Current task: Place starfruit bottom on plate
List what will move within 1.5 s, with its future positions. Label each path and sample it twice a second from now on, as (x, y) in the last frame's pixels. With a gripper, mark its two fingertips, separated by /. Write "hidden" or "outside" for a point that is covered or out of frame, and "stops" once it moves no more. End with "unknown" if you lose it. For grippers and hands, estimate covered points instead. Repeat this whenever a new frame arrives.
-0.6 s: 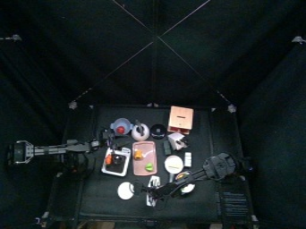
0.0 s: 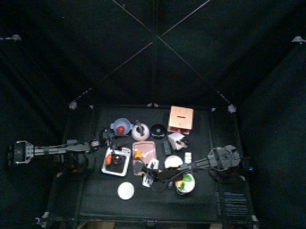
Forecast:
robot's right gripper: (142, 176)/(145, 168) (137, 174)/(139, 167) (136, 168)/(138, 161) (138, 168)/(141, 158)

